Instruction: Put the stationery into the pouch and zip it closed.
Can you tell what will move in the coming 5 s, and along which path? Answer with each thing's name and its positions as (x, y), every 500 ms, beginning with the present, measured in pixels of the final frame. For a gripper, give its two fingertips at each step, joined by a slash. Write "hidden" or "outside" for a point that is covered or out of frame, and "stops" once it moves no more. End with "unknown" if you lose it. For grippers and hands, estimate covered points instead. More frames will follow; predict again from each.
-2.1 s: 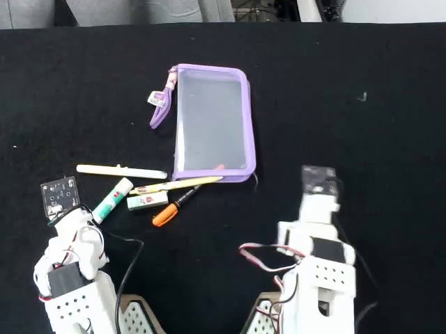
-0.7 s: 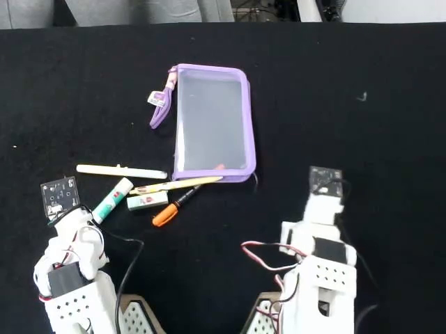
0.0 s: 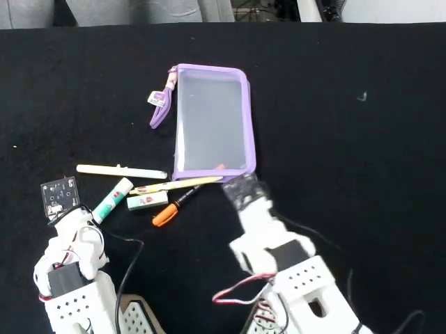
purple mesh zipper pouch: (213, 123) (213, 123) (213, 123) (213, 123) (213, 123) (213, 123) (214, 123) (216, 123) (219, 122) (218, 126) (212, 134)
yellow patterned click pen: (176, 185) (176, 185) (176, 185) (176, 185) (176, 185) (176, 185) (176, 185) (179, 185) (184, 185) (194, 192) (206, 204)
orange and black marker: (188, 196) (188, 196) (188, 196) (188, 196) (188, 196) (188, 196) (188, 196) (189, 197) (190, 197) (195, 202) (201, 208)
right gripper: (249, 216)/(256, 213) (240, 221)/(246, 218) (235, 187)/(245, 182) (231, 153)/(243, 147) (195, 104)/(215, 99) (160, 93)/(187, 94) (153, 104)/(176, 110) (157, 109)/(168, 113) (165, 106)/(172, 109) (160, 88)/(165, 89) (146, 61)/(151, 59)

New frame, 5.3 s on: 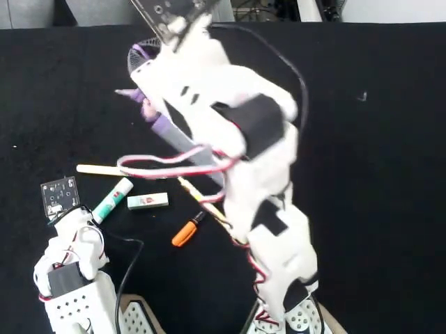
purple mesh zipper pouch: (209, 139) (178, 128) (148, 116) (176, 102) (213, 95) (219, 105) (200, 122) (187, 140) (185, 149) (178, 144) (179, 141)
left gripper: (68, 224)/(77, 222) (82, 222)/(91, 221) (96, 219)/(105, 219) (128, 222)/(136, 225) (151, 228)/(158, 232) (161, 213)/(174, 219) (168, 183)/(189, 190) (171, 158)/(200, 166) (174, 165)/(204, 171) (158, 158)/(189, 161) (154, 153)/(185, 155)
right gripper: (137, 45)/(142, 42) (144, 22)/(150, 21) (151, 0)/(157, 0) (210, 0)/(217, 0) (231, 0)/(238, 0) (218, 11)/(225, 10) (199, 31)/(206, 28) (191, 50)/(197, 46) (198, 61)/(205, 56) (193, 63)/(200, 58) (194, 63)/(200, 58)

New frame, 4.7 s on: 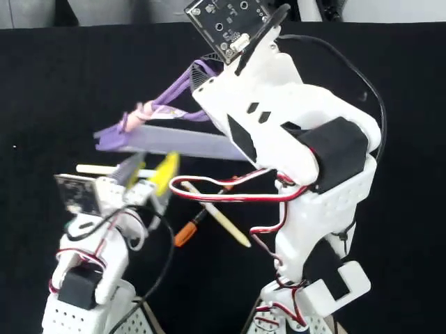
purple mesh zipper pouch: (176, 140) (181, 142) (187, 144) (185, 143) (169, 139) (153, 135) (130, 149) (102, 174) (122, 164) (148, 154) (184, 146)
left gripper: (146, 151)/(176, 152) (160, 154)/(191, 157) (175, 156)/(205, 161) (177, 154)/(207, 161) (161, 146)/(191, 153) (145, 137)/(174, 145) (147, 142)/(175, 150) (162, 157)/(188, 166) (163, 156)/(192, 164) (158, 153)/(188, 159) (143, 146)/(173, 149)
right gripper: (193, 63)/(199, 58) (194, 63)/(200, 58) (195, 63)/(201, 58) (192, 75)/(198, 69) (181, 104)/(188, 97) (171, 134)/(178, 124) (158, 144)/(164, 135) (143, 143)/(148, 134) (166, 144)/(173, 134) (182, 121)/(191, 111) (190, 60)/(199, 56)

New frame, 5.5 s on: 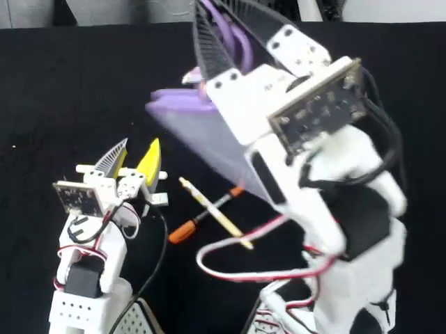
purple mesh zipper pouch: (220, 138) (173, 135) (166, 141) (169, 150) (172, 156) (180, 155) (188, 153) (180, 148) (163, 176) (155, 182) (151, 179)
yellow patterned click pen: (216, 213) (214, 215) (213, 215) (213, 215) (213, 216) hidden hidden hidden (201, 239) stops
left gripper: (128, 138)/(157, 138) (126, 143)/(156, 143) (121, 141)/(151, 141) (115, 138)/(146, 138) (111, 135)/(143, 135) (115, 132)/(146, 134) (118, 130)/(149, 133) (115, 136)/(147, 138) (93, 134)/(124, 134) (39, 146)/(71, 136) (29, 169)/(62, 153)
right gripper: (197, 0)/(207, 0) (168, 0)/(177, 0) (156, 25)/(165, 22) (149, 57)/(158, 50) (142, 84)/(150, 74) (133, 93)/(141, 83) (123, 103)/(131, 92) (71, 125)/(77, 114) (64, 91)/(71, 79) (73, 76)/(79, 65) (75, 74)/(81, 64)

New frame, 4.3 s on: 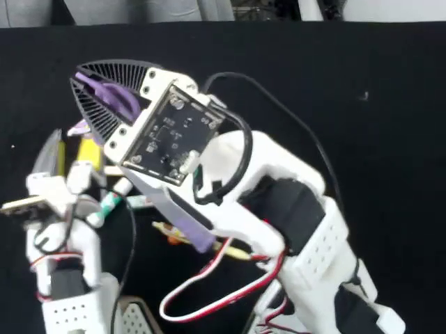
purple mesh zipper pouch: (157, 184) (151, 180) (151, 178) (151, 177) (151, 175) (149, 173) (148, 171) (154, 163) (164, 167) (155, 161) (132, 149)
yellow patterned click pen: (201, 241) (201, 241) (201, 241) (201, 241) (203, 247) (204, 254) (205, 259) stops
left gripper: (59, 129)/(89, 127) (9, 170)/(43, 150) (59, 167)/(91, 158) (108, 165)/(139, 166) (104, 159)/(135, 160) (101, 153)/(132, 155) (101, 148)/(129, 152) (119, 145)/(147, 153) (143, 151)/(159, 154) (136, 149)/(149, 150) (110, 143)/(123, 143)
right gripper: (70, 78)/(77, 67) (76, 74)/(82, 63) (73, 74)/(79, 64) (70, 74)/(76, 65) (78, 76)/(85, 66) (84, 79)/(92, 68) (93, 83)/(101, 72) (138, 118)/(147, 106) (218, 97)/(229, 89) (243, 84)/(262, 72) (231, 80)/(260, 58)

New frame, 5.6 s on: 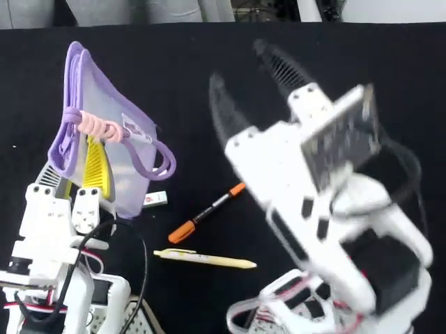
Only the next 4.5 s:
purple mesh zipper pouch: (105, 134) (98, 131) (91, 128) (104, 133) (148, 148) (171, 164) (164, 179) (160, 184) (213, 183) (233, 203)
left gripper: (78, 136)/(93, 135) (67, 137)/(80, 136) (57, 138)/(68, 137) (71, 144)/(82, 143) (123, 155)/(137, 157) (152, 166)/(168, 170) (147, 175)/(163, 181) (141, 178)/(158, 183) (170, 173)/(208, 200) (143, 183)/(195, 222)
right gripper: (215, 74)/(257, 42) (179, 117)/(211, 79) (143, 159)/(165, 116) (149, 158)/(164, 120) (217, 93)/(229, 75) (282, 36)/(292, 32) (337, 0)/(346, 0) (370, 0)/(378, 0) (392, 22)/(402, 23) (395, 29)/(406, 29)

